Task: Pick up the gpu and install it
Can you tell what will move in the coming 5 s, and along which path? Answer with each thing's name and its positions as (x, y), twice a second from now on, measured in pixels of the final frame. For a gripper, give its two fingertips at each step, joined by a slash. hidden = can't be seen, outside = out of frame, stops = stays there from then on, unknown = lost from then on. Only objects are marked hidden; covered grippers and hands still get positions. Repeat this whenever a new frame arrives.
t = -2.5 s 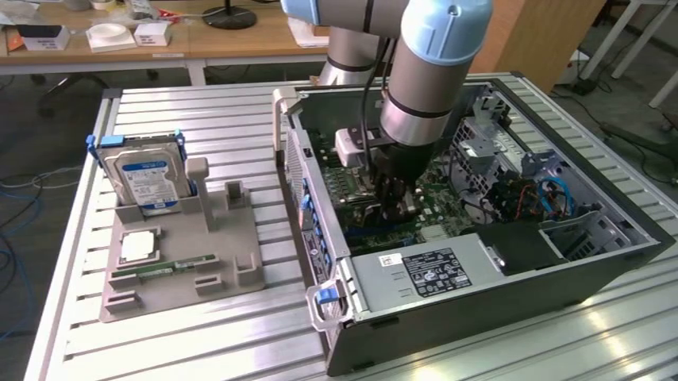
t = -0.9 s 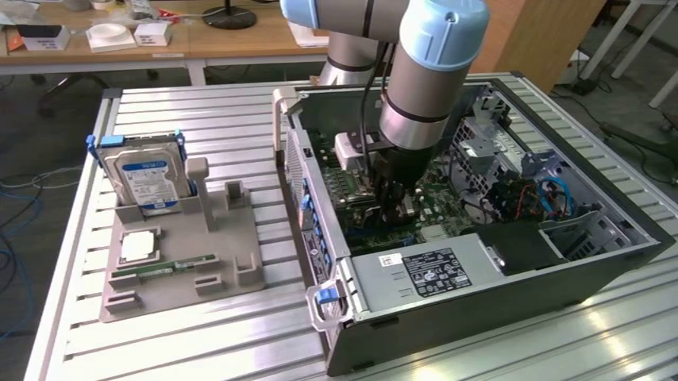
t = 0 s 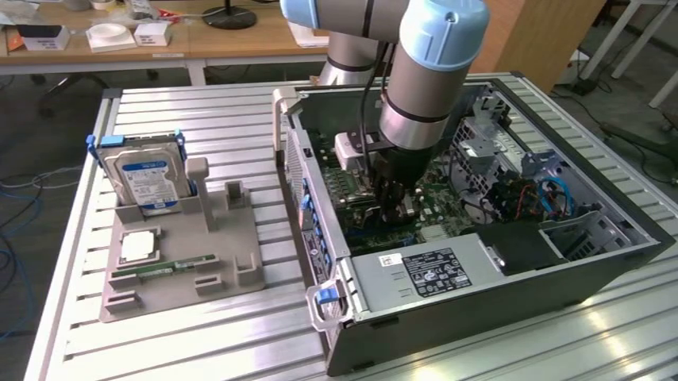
gripper: (379, 216)/(383, 225) (379, 216)/(383, 225) (379, 216)/(383, 225) (378, 216)/(382, 225) (378, 214)/(383, 226) (379, 211)/(384, 223) (381, 204)/(386, 217) (383, 197)/(389, 209) (384, 198)/(388, 206) stops

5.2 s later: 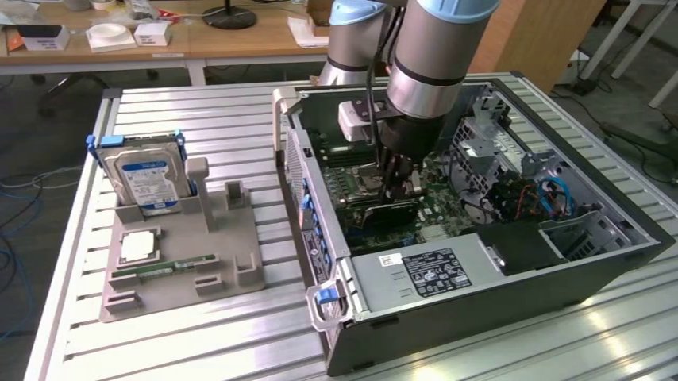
gripper: (386, 202)/(386, 202) (386, 202)/(386, 202) (382, 202)/(382, 202) (375, 203)/(375, 203) (366, 205)/(366, 205) (365, 205)/(365, 205) (360, 204)/(360, 205) (352, 205)/(352, 205) (345, 205)/(345, 205) (342, 203)/(342, 203) (339, 202)/(339, 202)

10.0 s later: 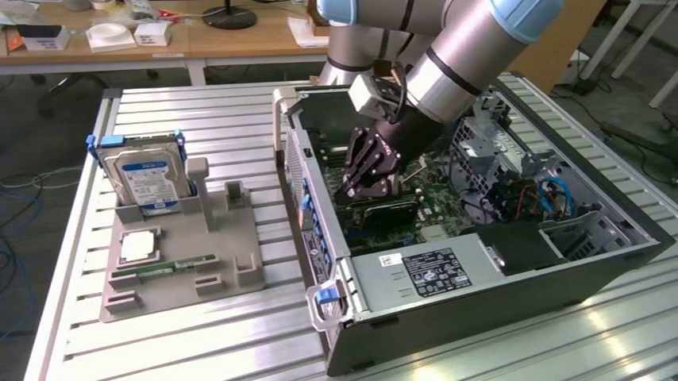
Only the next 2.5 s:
gripper: (342, 203)/(342, 203) (350, 204)/(350, 204) (359, 205)/(359, 205) (366, 204)/(366, 205) stops

